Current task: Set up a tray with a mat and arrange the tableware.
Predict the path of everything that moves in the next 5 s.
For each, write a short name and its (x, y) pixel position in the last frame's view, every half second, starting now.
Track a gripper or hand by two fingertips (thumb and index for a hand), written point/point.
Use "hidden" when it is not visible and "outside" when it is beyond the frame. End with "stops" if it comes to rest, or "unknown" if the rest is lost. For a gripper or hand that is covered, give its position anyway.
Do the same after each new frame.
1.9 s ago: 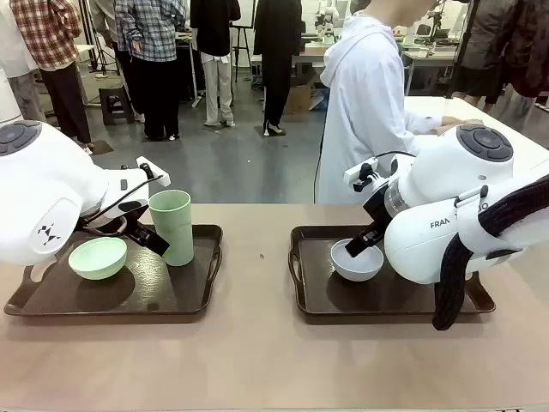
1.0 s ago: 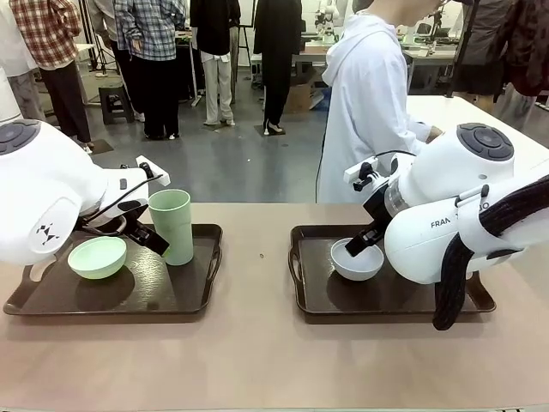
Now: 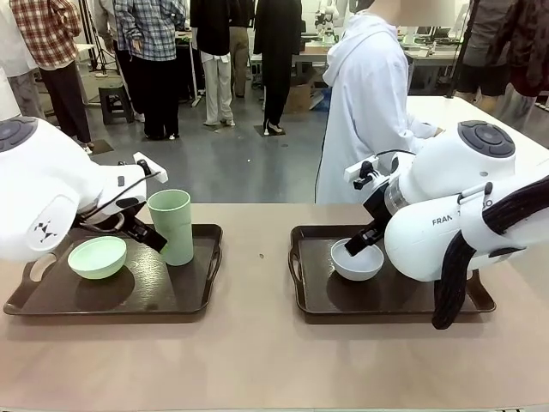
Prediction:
beige cloth mat: hidden hidden hidden hidden (418, 148) (376, 154) (334, 160) (294, 160) (245, 151) (210, 152) (176, 161)
hand on the left: outside outside outside (431, 136)/(437, 145) (405, 138)/(411, 150) (361, 141)/(362, 151) (316, 145)/(313, 152) (278, 143)/(273, 147) (236, 133)/(230, 134) (198, 134)/(191, 135) (162, 144)/(156, 144)
hand on the right: (443, 132)/(449, 137) (433, 118)/(440, 124) (431, 119)/(439, 125) (428, 124)/(435, 130) (413, 131)/(421, 136) (382, 140)/(389, 147) (351, 149)/(356, 157) (316, 154)/(320, 163) (263, 148)/(265, 156) (227, 147)/(228, 154) (195, 157)/(196, 166)
robot's left gripper: (161, 249)/(133, 232) (147, 230)/(116, 210) (92, 270)/(61, 248) (100, 267)/(70, 245) (71, 227)/(44, 228) (36, 179)/(27, 209) (23, 179)/(13, 209) outside outside stops
robot's right gripper: (380, 231)/(351, 251) (392, 240)/(356, 255) (443, 297)/(400, 313) (442, 293)/(399, 308) (489, 269)/(451, 264) (524, 265)/(512, 237) (525, 269)/(514, 238) outside outside stops

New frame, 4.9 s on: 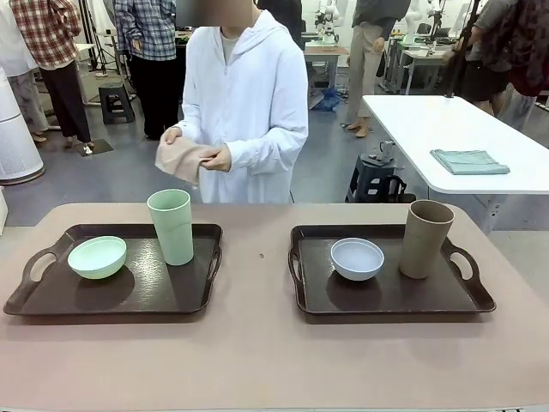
beige cloth mat: (183, 159) (149, 168) (139, 177) (127, 183) (120, 186) (125, 183) (135, 179) (154, 173) (162, 174) (170, 175) (174, 176)
hand on the left: (170, 142)/(164, 142) (131, 152)/(126, 152) (111, 165)/(102, 168) (95, 171)/(86, 175) (88, 172)/(80, 176) (93, 169)/(85, 174) (106, 164)/(96, 168) (124, 161)/(117, 167) (137, 154)/(130, 162) (149, 146)/(142, 157) (157, 144)/(150, 154)
hand on the right: (200, 155)/(201, 164) (174, 165)/(176, 173) (173, 168)/(177, 177) (164, 174)/(169, 182) (156, 177)/(162, 185) (160, 173)/(166, 181) (170, 168)/(176, 179) (181, 154)/(189, 167) (175, 151)/(179, 161) (170, 147)/(170, 155) (167, 145)/(164, 151)
robot's left gripper: outside outside outside outside outside outside outside (22, 180)/outside (37, 187)/outside (38, 186)/outside (76, 192)/(35, 193)
robot's right gripper: outside outside outside outside outside outside (534, 265)/(538, 233) (405, 231)/(394, 222) (334, 191)/(310, 207) (330, 193)/(305, 210) (287, 208)/(272, 229)

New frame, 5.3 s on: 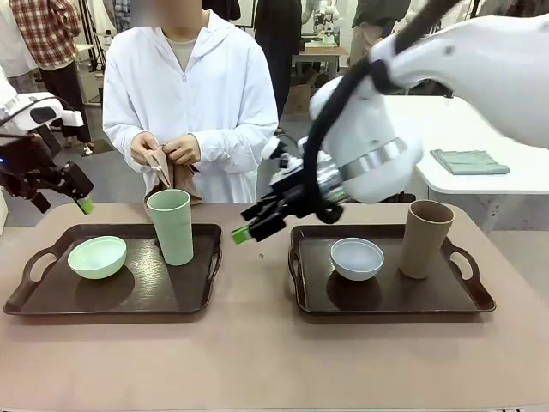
beige cloth mat: (172, 179) (170, 178) (172, 175) (175, 175) (175, 176) (171, 175) (162, 173) (156, 168) (152, 161) (148, 155) (156, 162)
hand on the left: (157, 147)/(151, 154) (160, 139)/(160, 145) (163, 136)/(161, 142) (165, 140)/(160, 146) (166, 141)/(161, 149) (156, 141)/(149, 148) (127, 140)/(119, 145) (124, 135)/(115, 140) (136, 128)/(130, 133) (149, 120)/(145, 126) (154, 120)/(149, 126)
hand on the right: (167, 146)/(164, 151) (165, 138)/(170, 154) (173, 142)/(174, 151) (173, 142)/(174, 151) (171, 142)/(171, 152) (179, 141)/(179, 150) (200, 138)/(201, 146) (200, 136)/(200, 142) (185, 134)/(184, 136) (171, 132)/(167, 130) (164, 130)/(160, 132)
robot's left gripper: (87, 210)/(48, 209) (94, 226)/(57, 225) (97, 224)/(60, 222) (103, 223)/(67, 220) (102, 232)/(67, 228) (99, 234)/(63, 232) (95, 240)/(57, 239) (94, 245)/(56, 245) (96, 248)/(60, 250) (92, 257)/(68, 258) (82, 257)/(79, 257)
robot's right gripper: (244, 218)/(234, 238) (207, 229)/(195, 250) (213, 224)/(204, 245) (216, 208)/(209, 229) (205, 224)/(197, 241) (197, 222)/(190, 239) (187, 223)/(180, 240) (177, 224)/(170, 241) (172, 228)/(164, 245) (169, 229)/(163, 244) (167, 232)/(162, 242)

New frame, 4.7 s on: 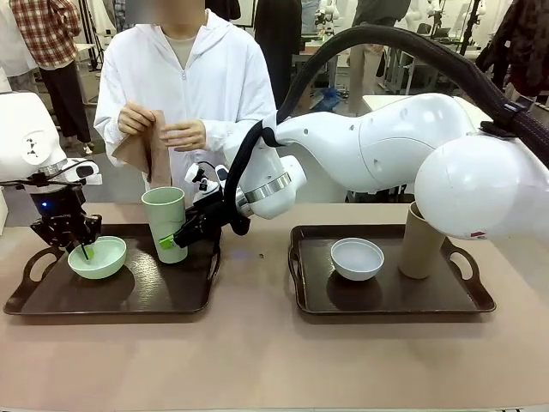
light green bowl: (98, 257) (103, 251) (81, 221) (65, 177) (62, 171) stops
tall green cup: (167, 224) (167, 224) (157, 189) (140, 146) (136, 137) stops
beige cloth mat: (147, 152) (163, 169) (174, 183) (159, 161) (138, 130) (133, 143) (130, 196) (120, 239) (109, 278) (111, 281) (113, 283)
hand on the left: (154, 117)/(151, 124) (154, 122)/(148, 127) (153, 127)/(151, 134) (98, 98)/(93, 107) (55, 57)/(51, 65) (40, 77)/(35, 85) (26, 157)/(27, 169) (18, 215)/(20, 231) (12, 264)/(12, 286) (36, 243)/(32, 258) (60, 221)/(53, 230)
hand on the right: (165, 131)/(160, 128) (163, 130)/(160, 135) (161, 131)/(159, 136) outside outside outside (218, 188)/(212, 197) (205, 226)/(203, 237) (188, 274)/(192, 288) (204, 242)/(209, 254) (220, 210)/(225, 220)
robot's left gripper: (88, 256)/(73, 257) (81, 255)/(80, 255) (65, 239)/(63, 239) (40, 173)/(38, 173) stops
robot's right gripper: (169, 230)/(163, 243) (169, 231)/(164, 241) (168, 207)/(159, 220) (151, 150)/(138, 168) stops

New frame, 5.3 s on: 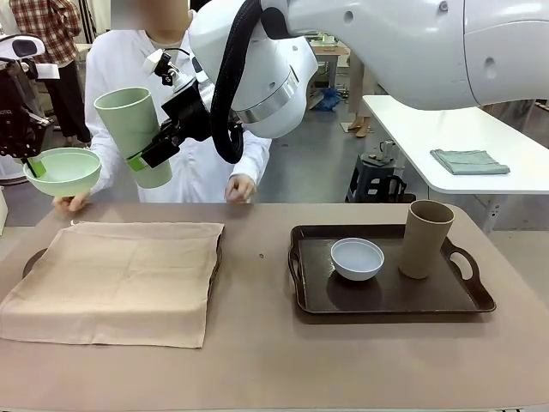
light green bowl: (63, 172) (63, 177) (81, 220) (86, 224) (91, 235) (96, 242) (102, 246) (107, 251) (109, 255) stops
tall green cup: (135, 136) (136, 139) (163, 179) (164, 189) (162, 207) (162, 219) (163, 228) (164, 231) stops
hand on the left: (74, 209)/(65, 213) (163, 203)/(157, 208) outside outside outside outside outside outside outside outside outside
hand on the right: (229, 191)/(235, 200) outside outside outside outside outside outside outside (395, 190)/(396, 197) outside outside
robot's left gripper: (40, 174)/(38, 174) (41, 178)/(39, 178) (61, 225)/(59, 225) (66, 230)/(64, 230) (68, 235)/(66, 235) (75, 245)/(74, 245) (81, 247)/(79, 247) (90, 257)/(88, 257) (90, 257)/(88, 258) (90, 253)/(80, 254) (93, 246)/(70, 249)
robot's right gripper: (148, 147)/(134, 165) (149, 150)/(136, 167) (168, 187)/(157, 201) (168, 197)/(157, 210) (165, 212)/(155, 226) (165, 229)/(156, 244) (167, 237)/(159, 252) (168, 236)/(160, 250) (169, 235)/(162, 251) (173, 235)/(165, 253) (185, 235)/(176, 253)

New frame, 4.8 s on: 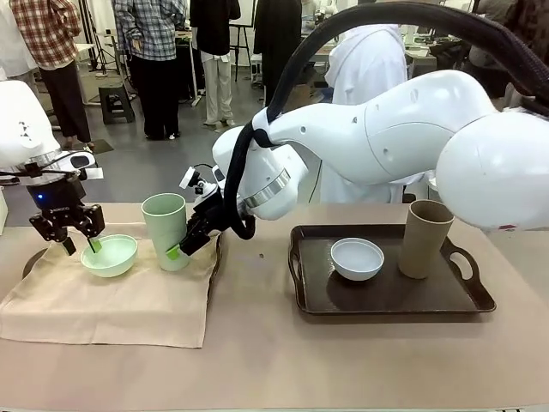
teal cloth mat: hidden hidden (464, 158) (436, 155) (407, 157) (383, 160) (377, 167) (371, 175) stops
hand on the left: outside outside (475, 165)/(477, 171) (442, 161)/(443, 167) (396, 155)/(399, 163) (357, 152)/(361, 161) (347, 157)/(349, 166) (337, 163)/(337, 171) (332, 165)/(330, 173) stops
hand on the right: outside outside outside (434, 136)/(439, 142) (414, 138)/(421, 141) (398, 142)/(406, 142) (397, 149)/(406, 152) (397, 157)/(406, 161) (397, 162)/(407, 167) stops
robot's left gripper: (95, 251)/(73, 253) (93, 237)/(60, 241) (85, 212)/(48, 210) (104, 183)/(66, 175) (107, 177)/(68, 170) (107, 177)/(68, 170) (107, 177)/(68, 169) (88, 165)/(53, 168) (56, 167)/(24, 181) (55, 157)/(26, 175) (10, 135)/(5, 169)
robot's right gripper: (179, 235)/(170, 253) (194, 232)/(183, 249) (232, 220)/(207, 228) (299, 215)/(257, 212) (289, 185)/(237, 182) (295, 189)/(243, 185) (295, 188)/(243, 185) (394, 195)/(345, 173) (517, 233)/(472, 190) (532, 229)/(491, 183) outside

